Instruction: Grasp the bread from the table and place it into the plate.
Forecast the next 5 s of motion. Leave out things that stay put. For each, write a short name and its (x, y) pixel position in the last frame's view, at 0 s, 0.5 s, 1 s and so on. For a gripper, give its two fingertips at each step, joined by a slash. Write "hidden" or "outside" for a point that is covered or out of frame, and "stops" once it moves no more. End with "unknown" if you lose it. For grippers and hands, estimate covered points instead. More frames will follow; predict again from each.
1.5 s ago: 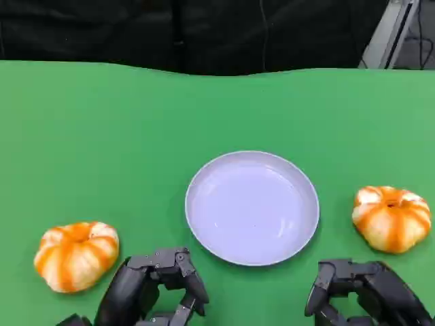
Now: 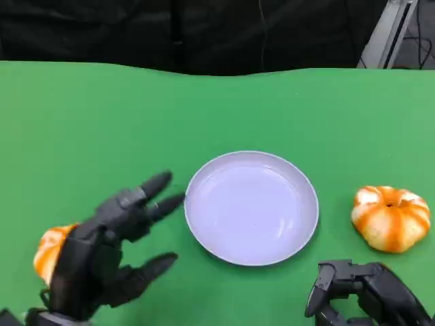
orange-striped bread roll: (76, 256) (76, 256) (76, 256) (76, 256) (76, 256) (77, 253) (78, 248) (85, 242) (97, 234) (134, 190) (186, 169)
left gripper: (176, 256)/(170, 175) (128, 268)/(124, 177) (79, 280)/(78, 180) (68, 303)/(71, 206) (80, 299)/(83, 219) (84, 290)/(86, 226) (83, 278)/(84, 229) (86, 271)/(88, 229) (92, 267)/(97, 226) (126, 233)/(132, 186) (177, 214)/(183, 165)
right gripper: (318, 312)/(307, 315) (318, 312)/(307, 315) (318, 312)/(307, 316) (319, 312)/(308, 316) (319, 312)/(308, 315) (319, 311)/(308, 314) (317, 309)/(306, 312) (315, 309)/(304, 312) (313, 309)/(302, 312) stops

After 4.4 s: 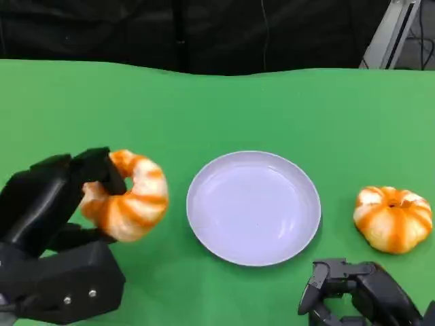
orange-striped bread roll: (124, 196) (175, 170) (232, 166) (241, 180) (250, 194) (263, 211) (266, 215) stops
left gripper: (116, 238)/(122, 192) (167, 215)/(171, 166) (219, 207)/(230, 161) (228, 213)/(240, 173) (237, 219)/(251, 185) (248, 220)/(266, 170) (251, 192)/(265, 135) (217, 175)/(232, 116) (178, 234)/(201, 148) (155, 296)/(185, 192) (178, 279)/(185, 210)
right gripper: (311, 310)/(300, 313) (310, 310)/(299, 313) (307, 310)/(296, 313) (305, 310)/(293, 313) (302, 310)/(291, 313) (300, 310)/(289, 314) (300, 310)/(288, 314) (299, 310)/(288, 314) (300, 311)/(288, 315) (304, 311)/(293, 314) (305, 310)/(294, 313)

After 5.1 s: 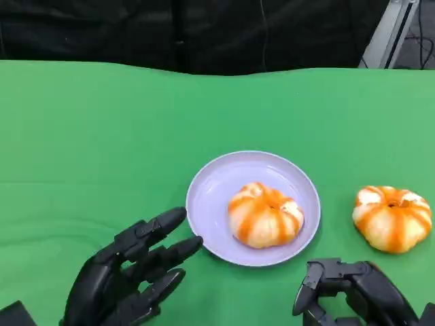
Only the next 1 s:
left gripper: (184, 272)/(185, 212) (184, 280)/(203, 244) (180, 302)/(203, 308)

